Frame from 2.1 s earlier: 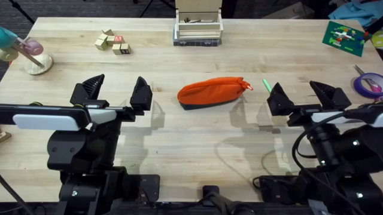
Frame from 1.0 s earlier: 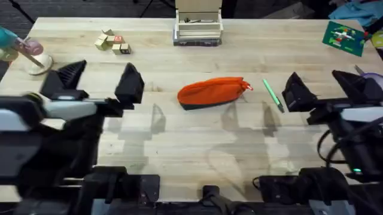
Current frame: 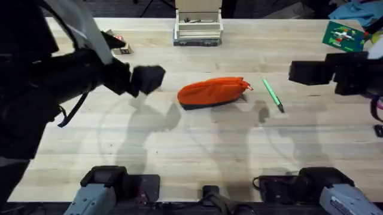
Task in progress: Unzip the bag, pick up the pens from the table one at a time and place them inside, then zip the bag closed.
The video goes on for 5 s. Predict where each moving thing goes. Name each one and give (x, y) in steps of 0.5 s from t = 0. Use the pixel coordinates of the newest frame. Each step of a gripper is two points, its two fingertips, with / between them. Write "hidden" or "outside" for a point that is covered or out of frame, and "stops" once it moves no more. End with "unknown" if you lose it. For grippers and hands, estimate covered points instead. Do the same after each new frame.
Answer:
robot's left gripper: (127, 43)/(159, 63) (147, 56)/(168, 85) (148, 56)/(168, 86) (165, 69)/(178, 94) (177, 73)/(186, 96) (189, 88)/(192, 96) (191, 90)/(191, 90) stops
robot's right gripper: (293, 67)/(330, 66) (288, 67)/(322, 66) (287, 67)/(322, 65) (287, 68)/(322, 65) (288, 64)/(323, 61) (288, 64)/(323, 61) (284, 65)/(318, 62) (263, 71)/(287, 69) (258, 72)/(281, 72) (249, 77)/(270, 79) (237, 80)/(256, 80)

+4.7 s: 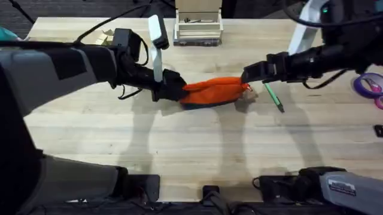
robot's left gripper: (191, 90)/(191, 90) (191, 90)/(191, 90) (191, 90)/(191, 90) (191, 90)/(191, 90) (191, 90)/(191, 90) (191, 91)/(191, 91) (191, 91)/(191, 91) (190, 91)/(190, 91) (191, 90)/(191, 90) (191, 90)/(191, 90) (188, 80)/(194, 102)
robot's right gripper: (242, 79)/(263, 79) (237, 82)/(254, 82) (240, 83)/(251, 83) (245, 83)/(246, 83) (245, 81)/(246, 81) (236, 79)/(236, 79) (210, 79)/(210, 78) (183, 82)/(183, 82) (177, 83)/(185, 79) (196, 81)/(216, 70) (206, 81)/(227, 70)

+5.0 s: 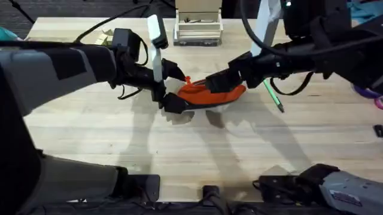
robot's left gripper: (188, 80)/(194, 102) (187, 79)/(193, 101) (173, 68)/(182, 94) stops
robot's right gripper: (206, 81)/(227, 70) (208, 82)/(228, 67) (217, 65)/(236, 37) (226, 74)/(230, 32) (227, 66)/(229, 40) (228, 53)/(228, 53) (223, 72)/(223, 72) (218, 81)/(218, 81) (214, 80)/(214, 80) (211, 86)/(211, 86) (213, 100)/(211, 76)

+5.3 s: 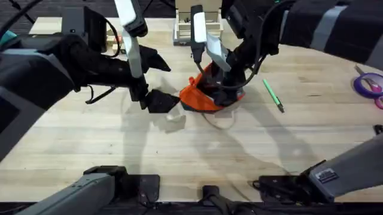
green pen: (274, 96) (274, 96) (274, 96) (274, 96) (274, 96) (274, 96) (274, 96) (274, 96) (275, 91) (278, 67) (270, 50)
robot's right gripper: (213, 100)/(211, 76) (221, 86)/(227, 58) (254, 64)/(280, 38) (284, 55)/(319, 41) (279, 65)/(311, 55) (268, 81)/(293, 76) (260, 91)/(283, 87) (268, 91)/(276, 89) (272, 88)/(272, 88) (278, 58)/(278, 58) (269, 41)/(269, 41)

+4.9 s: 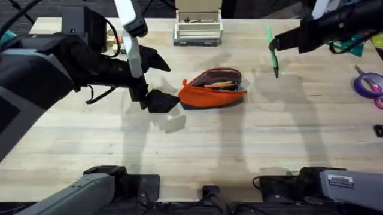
green pen: (273, 51) (257, 43) (232, 57) (234, 71) (229, 78) (221, 83) (216, 87) (217, 88) (217, 89) (220, 88) (220, 88)
robot's left gripper: (171, 70)/(181, 96) (171, 70)/(181, 96) (171, 70)/(181, 96) (171, 70)/(181, 96) (171, 70)/(181, 96) (171, 70)/(181, 96) (171, 70)/(181, 96) (171, 70)/(181, 96) (165, 70)/(176, 95) (155, 69)/(166, 96) (153, 80)/(160, 103)
robot's right gripper: (271, 44)/(271, 44) (254, 37)/(255, 37) (226, 58)/(226, 58) (230, 72)/(230, 72) (227, 80)/(227, 80) (216, 86)/(216, 85) (208, 92)/(206, 87) (213, 102)/(201, 77) (211, 99)/(204, 71) (208, 92)/(210, 63) (196, 64)/(211, 36)

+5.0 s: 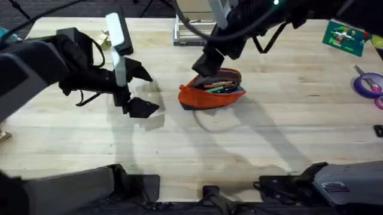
robot's left gripper: (153, 80)/(160, 103) (155, 84)/(160, 106) (156, 84)/(161, 106) (156, 84)/(161, 106) (156, 84)/(161, 106) (156, 84)/(161, 106) (156, 84)/(161, 106) (156, 84)/(161, 106) (156, 83)/(161, 106) (161, 78)/(166, 101) (179, 78)/(181, 103)
robot's right gripper: (196, 64)/(211, 36) (171, 75)/(188, 45) (159, 81)/(179, 54) (159, 81)/(182, 63) (164, 93)/(184, 76) (168, 95)/(185, 78) (177, 88)/(182, 84) (180, 86)/(180, 86) (179, 80)/(179, 80) (179, 77)/(179, 77) (178, 76)/(178, 76)

